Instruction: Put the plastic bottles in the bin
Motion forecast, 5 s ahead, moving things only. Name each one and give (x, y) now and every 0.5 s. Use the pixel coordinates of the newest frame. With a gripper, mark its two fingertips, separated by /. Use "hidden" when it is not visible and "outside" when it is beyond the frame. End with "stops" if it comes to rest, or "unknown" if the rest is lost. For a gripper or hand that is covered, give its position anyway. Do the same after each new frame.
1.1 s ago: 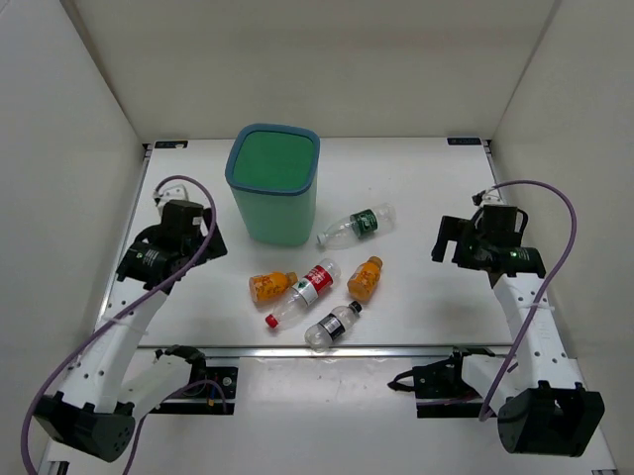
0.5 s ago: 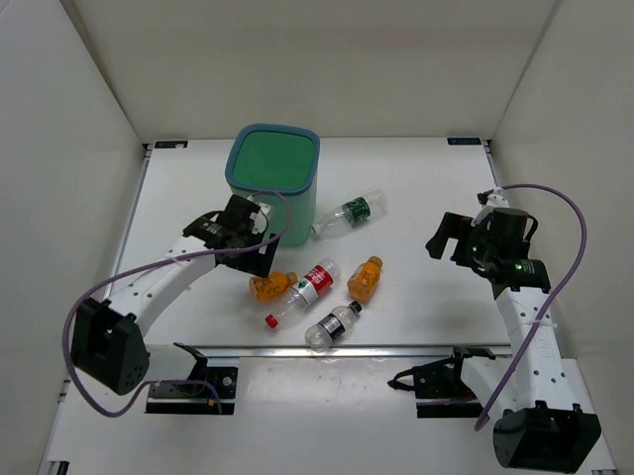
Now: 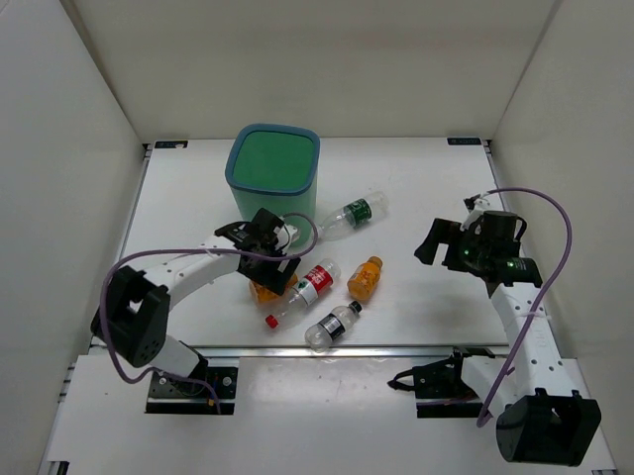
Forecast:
orange juice bottle: (271, 286) (285, 275) (303, 209) (276, 146) (266, 178) (263, 182) (262, 184) hidden hidden hidden hidden
orange juice bottle: (365, 279) (365, 279) (365, 279) (365, 279) (366, 281) (368, 258) (352, 180) (271, 179) (276, 181) (286, 191) (284, 190)
clear bottle with red label: (304, 293) (312, 298) (310, 298) (300, 293) (286, 285) (274, 278) (270, 275) (272, 280) (275, 281) (288, 268) (292, 210)
robot's left gripper: (255, 277)/(281, 292) (261, 284)/(283, 297) (298, 201)/(325, 215) (256, 152)/(292, 151) (244, 200)/(280, 202) (225, 248)/(258, 247) (222, 264)/(255, 263) (223, 262)/(255, 262) (255, 273)/(282, 284) (272, 285)/(287, 292) (279, 202)/(297, 210)
robot's right gripper: (416, 252)/(449, 258) (408, 257)/(440, 261) (383, 263)/(415, 267) (363, 261)/(397, 266) (355, 267)/(387, 272) (358, 277)/(379, 280) (341, 153)/(365, 151) (265, 163)/(294, 152) (330, 161)/(362, 150) (388, 216)/(418, 218) (391, 263)/(424, 266)

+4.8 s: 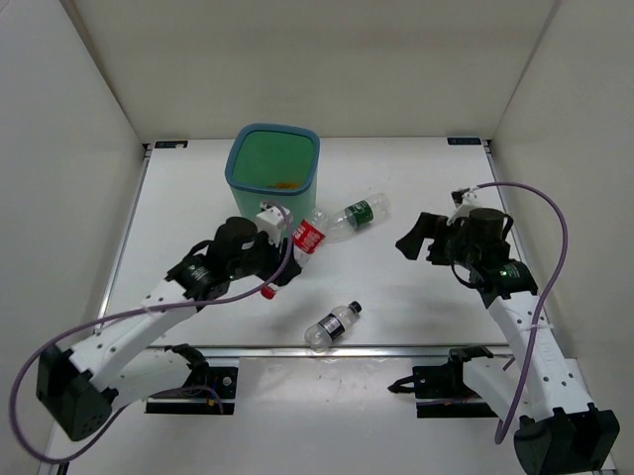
clear bottle with red label: (300, 249) (279, 152) (280, 169) hidden (263, 185) stops
clear bottle with green label: (355, 217) (355, 218) (353, 217) (352, 216) (350, 215) (348, 214) (305, 164) (285, 147) (299, 172) stops
robot's left gripper: (285, 260)/(301, 269) (259, 147)/(280, 149) (249, 144)/(285, 147) (233, 183)/(269, 186) (213, 233)/(247, 231) (210, 236)/(245, 234) (216, 248)/(249, 248) (226, 262)/(257, 266) (307, 290)/(328, 312) (327, 313)/(344, 335) (347, 234)/(365, 248)
robot's right gripper: (397, 243)/(428, 246) (389, 259)/(421, 263) (387, 246)/(418, 258) (366, 194)/(395, 210) (345, 205)/(370, 220) (354, 202)/(371, 210) (309, 91)/(332, 85) (255, 156)/(284, 135) (369, 175)/(406, 169) (450, 241)/(485, 259) (448, 245)/(483, 262)

